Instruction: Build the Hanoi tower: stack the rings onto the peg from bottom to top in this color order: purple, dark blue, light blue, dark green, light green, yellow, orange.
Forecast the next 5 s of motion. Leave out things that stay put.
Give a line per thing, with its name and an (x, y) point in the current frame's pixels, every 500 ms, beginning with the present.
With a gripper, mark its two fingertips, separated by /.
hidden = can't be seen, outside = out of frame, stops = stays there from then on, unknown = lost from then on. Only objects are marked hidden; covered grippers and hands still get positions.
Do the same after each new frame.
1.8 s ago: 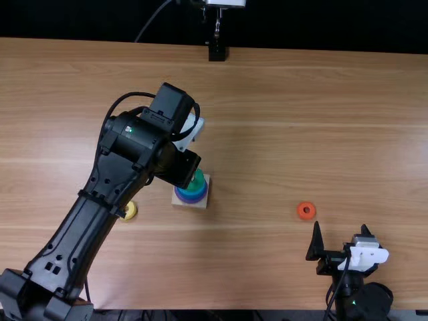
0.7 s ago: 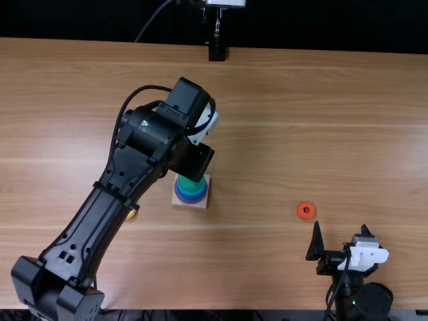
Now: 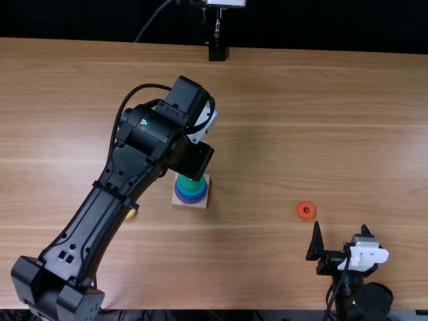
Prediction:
robot's left gripper: (179, 154)/(203, 165) (178, 158)/(202, 169) (175, 159)/(204, 172) (171, 155)/(208, 171) (141, 132)/(184, 143) (102, 151)/(146, 157) (89, 191)/(133, 196) (98, 195)/(139, 200) (107, 203)/(145, 207) (107, 206)/(145, 211) (107, 211)/(145, 216)

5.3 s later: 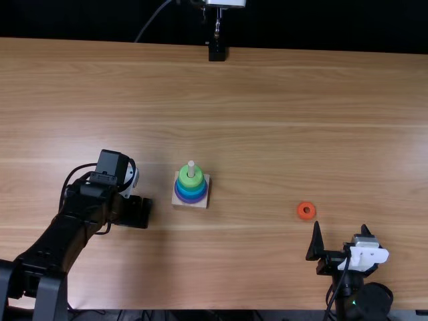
robot's left gripper: (108, 212)/(145, 216) (116, 213)/(136, 215) (113, 198)/(134, 201) (111, 168)/(135, 171) (144, 153)/(168, 158) (166, 161)/(189, 168) (176, 165)/(198, 171) (178, 164)/(200, 170) (176, 166)/(201, 172) (172, 161)/(209, 171) (139, 109)/(183, 113)

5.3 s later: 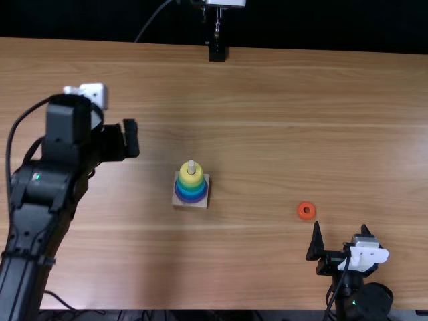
robot's left gripper: (88, 130)/(134, 127) (62, 174)/(109, 172) (66, 211)/(112, 214) (68, 217)/(113, 220) (67, 224)/(112, 225) stops
robot's right gripper: (317, 222)/(361, 225) (317, 222)/(361, 225) (317, 222)/(361, 225) (317, 222)/(361, 225) (317, 222)/(361, 225) (317, 222)/(361, 225) (317, 222)/(361, 225) (325, 215)/(372, 218) (316, 183)/(364, 181) (298, 189)/(338, 194) (292, 199)/(330, 205)

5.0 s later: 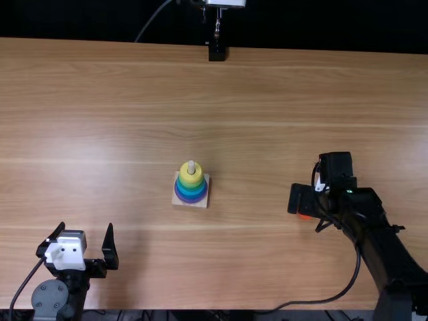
robot's right gripper: (292, 199)/(330, 205) (291, 201)/(329, 209) (292, 202)/(327, 212) (299, 205)/(319, 211) (295, 208)/(312, 212) (273, 203)/(293, 202) (236, 173)/(256, 168) (203, 161)/(223, 154) (182, 160)/(201, 152) (177, 163)/(197, 154) (178, 168)/(197, 159)

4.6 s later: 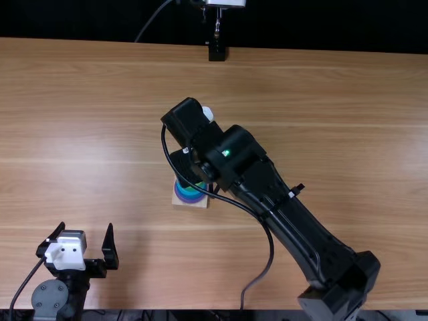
robot's right gripper: (178, 166)/(198, 157) (177, 167)/(196, 158) (174, 155)/(194, 146) (171, 155)/(190, 146) (167, 153)/(186, 144) (165, 154)/(184, 145) (171, 151)/(190, 143) (208, 114)/(228, 110) (257, 178)/(275, 173) (261, 195)/(278, 189) (258, 195)/(282, 188)

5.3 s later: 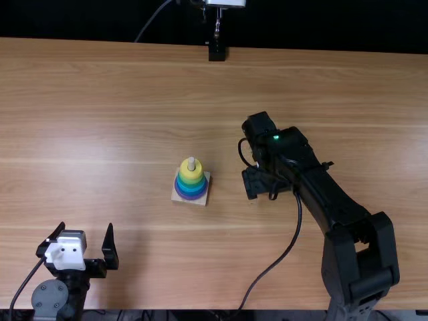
robot's right gripper: (254, 191)/(284, 183) (241, 134)/(279, 132) (253, 168)/(291, 170) (249, 172)/(287, 174) (249, 176)/(284, 177) (258, 180)/(277, 181) (254, 183)/(272, 183) (233, 166)/(253, 162) (205, 159)/(225, 152) (191, 159)/(211, 152) (183, 162)/(203, 154)

